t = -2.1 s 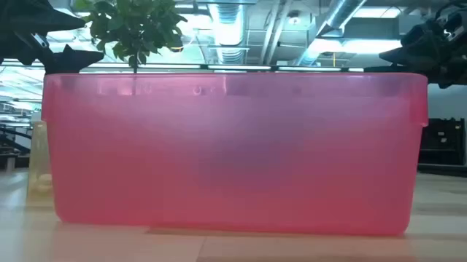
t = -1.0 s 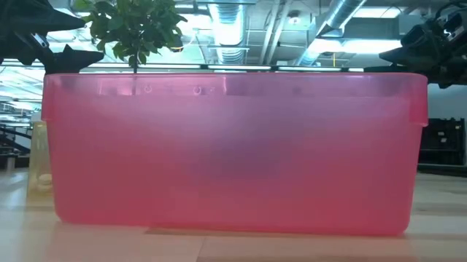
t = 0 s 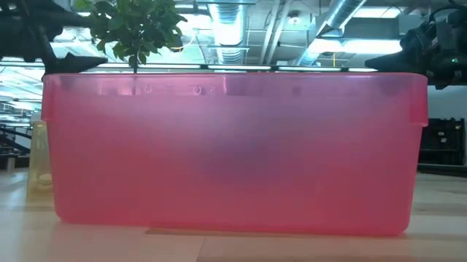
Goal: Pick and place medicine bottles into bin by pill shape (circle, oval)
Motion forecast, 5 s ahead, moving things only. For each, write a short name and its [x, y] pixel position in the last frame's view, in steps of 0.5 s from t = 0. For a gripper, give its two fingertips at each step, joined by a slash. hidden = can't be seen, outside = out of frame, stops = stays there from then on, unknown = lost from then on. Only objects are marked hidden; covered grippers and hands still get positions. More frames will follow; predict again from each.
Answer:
robot's left gripper: [107, 58]/[99, 25] outside outside [50, 58]/[38, 27] [80, 101]/[64, 81] [65, 129]/[39, 116] [57, 139]/[20, 128] [69, 135]/[37, 128] [62, 136]/[37, 132] [54, 134]/[41, 131] [110, 76]/[104, 70]

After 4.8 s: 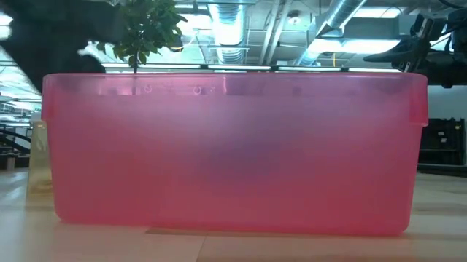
robot's left gripper: [71, 111]/[61, 107] [173, 55]/[174, 51] [237, 92]/[239, 91] [248, 125]/[248, 126] [253, 140]/[253, 141] [253, 146]/[252, 147] [256, 139]/[256, 141] [232, 81]/[231, 74] [142, 82]/[133, 73] [126, 119]/[107, 112] [135, 137]/[114, 136]

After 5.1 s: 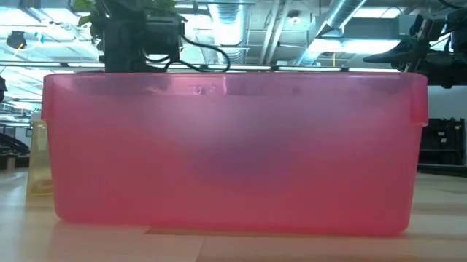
orange medicine bottle: hidden hidden hidden [172, 83] [205, 84] hidden hidden hidden hidden hidden hidden
robot's left gripper: [135, 140]/[114, 140] [132, 144]/[115, 144] [133, 143]/[122, 144] [156, 107]/[150, 107] [212, 64]/[212, 62] [225, 107]/[224, 107] [230, 132]/[228, 135] [232, 133]/[229, 136] [230, 140]/[226, 144] stops

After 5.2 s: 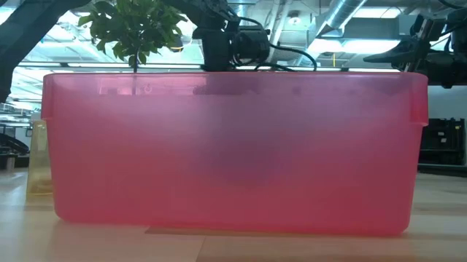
robot's left gripper: [229, 133]/[221, 137] [220, 77]/[216, 67] [138, 59]/[133, 49] [97, 123]/[89, 124] [98, 127]/[87, 128] [93, 135]/[81, 137] [92, 135]/[80, 136] [91, 135]/[84, 136] [104, 123]/[101, 123] [92, 122]/[86, 121] [96, 132]/[86, 134]

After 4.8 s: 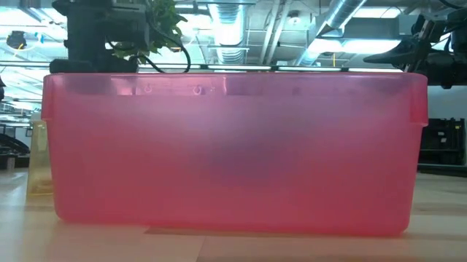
robot's left gripper: [96, 127]/[85, 128] [93, 135]/[83, 137] [92, 136]/[85, 137] [94, 134]/[89, 136] [95, 134]/[88, 136] [96, 134]/[88, 136] [95, 134]/[86, 136] [93, 140]/[85, 142] [91, 142]/[85, 144] [91, 142]/[86, 144] [101, 133]/[99, 134]

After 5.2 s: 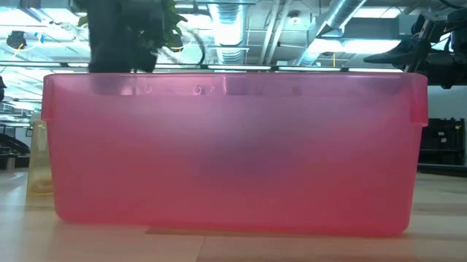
robot's left gripper: [115, 117]/[117, 115] [167, 69]/[175, 60] [224, 91]/[229, 88] [226, 126]/[226, 128] [227, 132]/[226, 133] [225, 140]/[224, 143] [223, 142]/[221, 144] [222, 143]/[219, 144] [223, 143]/[219, 144] [225, 125]/[224, 124] [203, 73]/[204, 62]

